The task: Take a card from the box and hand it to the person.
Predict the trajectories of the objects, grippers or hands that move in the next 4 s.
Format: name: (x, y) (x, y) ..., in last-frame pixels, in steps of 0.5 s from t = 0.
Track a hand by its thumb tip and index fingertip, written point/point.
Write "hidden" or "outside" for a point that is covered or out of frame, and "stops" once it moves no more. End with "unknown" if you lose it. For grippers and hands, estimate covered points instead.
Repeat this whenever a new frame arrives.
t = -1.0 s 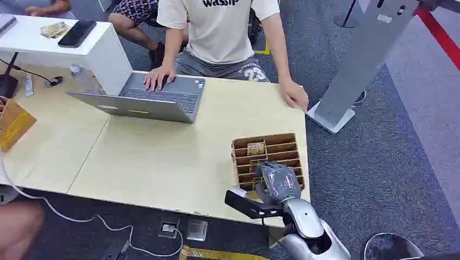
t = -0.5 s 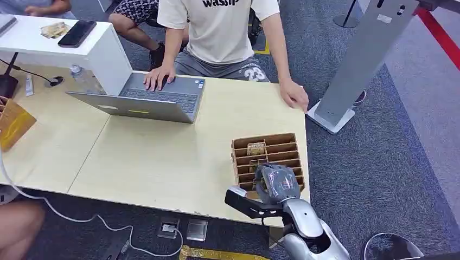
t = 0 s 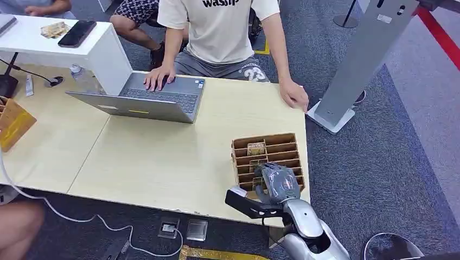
yellow printed card: (261, 184) (261, 185) (260, 186) (259, 186) (257, 187) (259, 138) (263, 96) (186, 61) (109, 25)
robot hand: (258, 187)/(257, 174) (258, 187)/(257, 180) (258, 188)/(256, 182) (258, 188)/(257, 182) (259, 189)/(257, 184) (264, 140)/(264, 134) (265, 100)/(265, 94) (260, 117)/(270, 95) (254, 135)/(275, 96)
human hand on the right: (293, 106)/(305, 112) (293, 106)/(305, 112) (293, 107)/(305, 112) (293, 107)/(305, 112) (293, 107)/(305, 113) (293, 108)/(307, 116) (254, 91)/(241, 105) (185, 55)/(173, 63) (115, 19)/(106, 20)

